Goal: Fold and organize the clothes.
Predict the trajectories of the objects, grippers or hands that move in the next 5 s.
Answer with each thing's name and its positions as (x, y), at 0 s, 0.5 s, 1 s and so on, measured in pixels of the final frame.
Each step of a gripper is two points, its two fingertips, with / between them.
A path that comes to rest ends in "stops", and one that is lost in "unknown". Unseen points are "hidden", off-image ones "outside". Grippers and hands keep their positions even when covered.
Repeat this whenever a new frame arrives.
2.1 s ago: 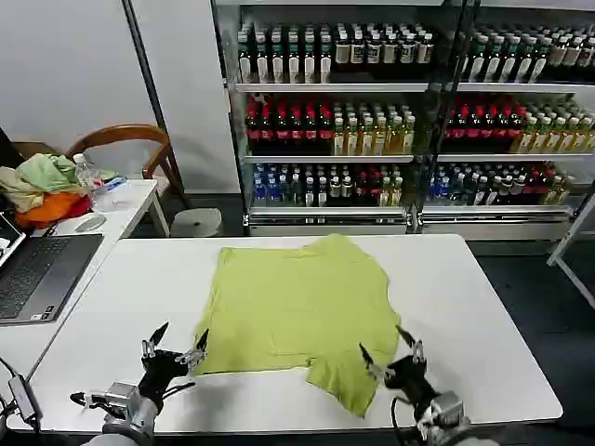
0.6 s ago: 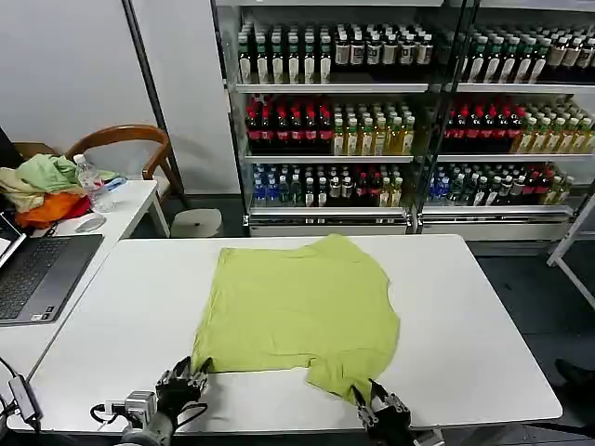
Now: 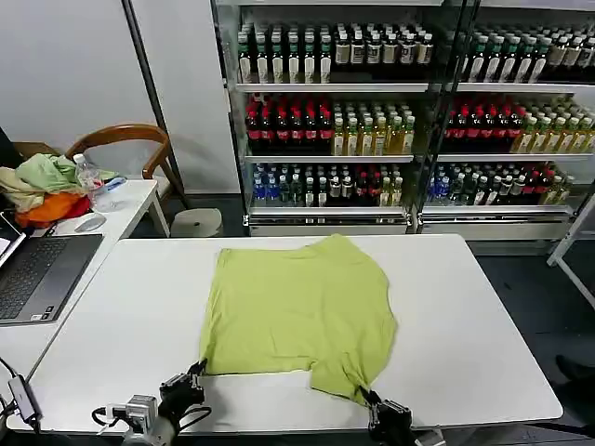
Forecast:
lime green T-shirt: (301, 312) (298, 326) (292, 330) (293, 312) (293, 307) (293, 306) (293, 305) (293, 305) (294, 306) (294, 314) (290, 332)
robot's left gripper: (206, 362)/(207, 362) (195, 376)/(197, 376) (184, 371)/(186, 372) (192, 343)/(193, 343) (200, 325)/(201, 326) (187, 319)/(215, 322) (184, 323)/(213, 326) (178, 335)/(209, 337) (196, 340)/(198, 340) (199, 349)/(200, 349) (184, 378)/(186, 378)
robot's right gripper: (362, 394)/(362, 394) (365, 402)/(365, 402) (365, 365)/(365, 365) (359, 327)/(359, 327) (358, 312)/(358, 312) (344, 314)/(371, 302) (356, 319)/(384, 308) (369, 337)/(380, 333) (376, 343)/(376, 343) (374, 354)/(374, 354) (375, 375)/(375, 375)

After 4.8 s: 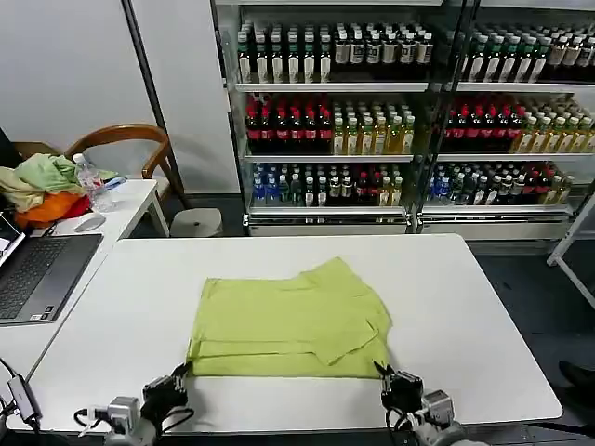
lime green T-shirt: (292, 325) (287, 343) (287, 343) (287, 343) (287, 343) (287, 343) (287, 343) (287, 343) (287, 344) (287, 347) (286, 350)
robot's left gripper: (191, 364)/(192, 364) (159, 379)/(194, 382) (150, 359)/(185, 363) (170, 324)/(201, 330) (184, 303)/(212, 309) (190, 290)/(216, 294) (191, 292)/(216, 296) (206, 296)/(208, 296) (209, 297)/(210, 297) (206, 301)/(207, 302) (204, 305)/(205, 306)
robot's right gripper: (375, 366)/(375, 366) (362, 386)/(393, 371) (365, 354)/(397, 339) (349, 289)/(377, 280) (329, 260)/(354, 253) (321, 264)/(346, 259) (320, 272)/(344, 268) (331, 272)/(331, 272) (331, 271)/(331, 271) (333, 275)/(333, 275) (348, 283)/(348, 283)

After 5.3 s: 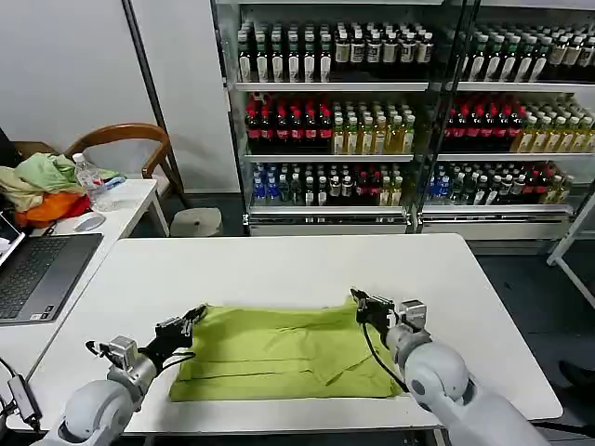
lime green T-shirt: (286, 352) (286, 359) (287, 363) (287, 364) (287, 364) (287, 364) (288, 364) (267, 361) (213, 355) (225, 355) (245, 357)
robot's left gripper: (204, 308)/(206, 309) (202, 321)/(203, 321) (201, 334)/(202, 334) (186, 336)/(214, 346) (181, 337)/(211, 343) (191, 354)/(192, 354) (199, 360)/(200, 360) (184, 354)/(186, 354) (113, 330)/(115, 330) (174, 320)/(176, 320) (249, 330)/(251, 330)
robot's right gripper: (351, 292)/(351, 292) (355, 309)/(355, 309) (355, 324)/(355, 324) (343, 337)/(373, 328) (354, 327)/(385, 318) (363, 329)/(395, 320) (365, 326)/(398, 317) (366, 325)/(399, 316) (367, 323)/(400, 314) (374, 322)/(408, 314) (377, 323)/(411, 315)

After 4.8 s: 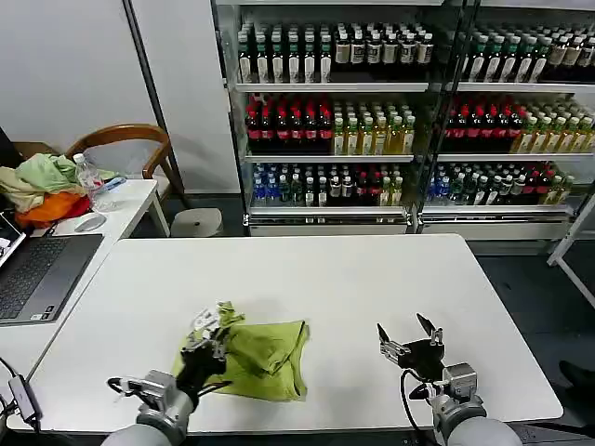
lime green T-shirt: (243, 356) (247, 358) (248, 359) (248, 360) (248, 360) (250, 360) (250, 358) (210, 350) (163, 342) (183, 342) (204, 341)
robot's left gripper: (228, 326)/(230, 326) (254, 329)/(286, 340) (267, 318)/(299, 327) (199, 326)/(231, 327) (190, 344)/(220, 340) (207, 346)/(209, 346) (216, 349)/(217, 349) (183, 325)/(185, 324) (72, 308)/(74, 307) (130, 316)/(134, 317) (220, 318)/(223, 319)
robot's right gripper: (377, 322)/(411, 313) (378, 323)/(411, 315) (377, 320)/(410, 312) (376, 311)/(410, 302) stops

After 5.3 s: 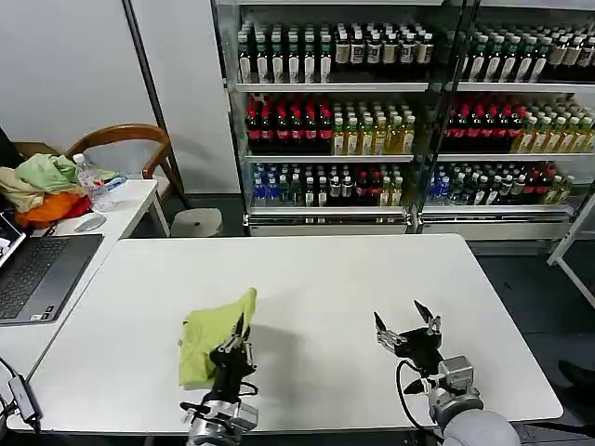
lime green T-shirt: (216, 341) (232, 343) (249, 345) (258, 347) (258, 347) (256, 346) (260, 343) (281, 335) (305, 327) (316, 324) (321, 324)
robot's left gripper: (245, 319)/(248, 320) (257, 309)/(289, 323) (257, 293)/(291, 303) (165, 283)/(200, 284) (131, 288)/(168, 288) (122, 292)/(159, 291) (120, 295)/(157, 294) (122, 295)/(159, 294) (131, 293)/(167, 293) (134, 293)/(170, 293) (145, 287)/(180, 289)
robot's right gripper: (374, 310)/(408, 300) (376, 304)/(410, 294) (372, 296)/(405, 286) (323, 324)/(353, 317) (288, 349)/(315, 345) (291, 352)/(291, 352) (294, 340)/(294, 340) (323, 322)/(323, 322) (347, 320)/(347, 320) (342, 318)/(368, 313) (370, 289)/(398, 281)

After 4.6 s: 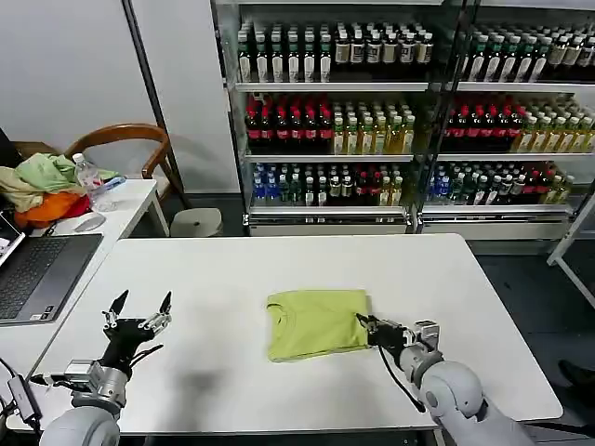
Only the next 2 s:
robot's left gripper: (134, 293)/(170, 293) (148, 287)/(184, 290) (158, 276)/(194, 282) (167, 272)/(203, 280) (162, 270)/(199, 277)
robot's right gripper: (345, 316)/(371, 311) (376, 280)/(405, 271) (396, 249)/(428, 241) (404, 243)/(436, 234) (416, 241)/(449, 230)

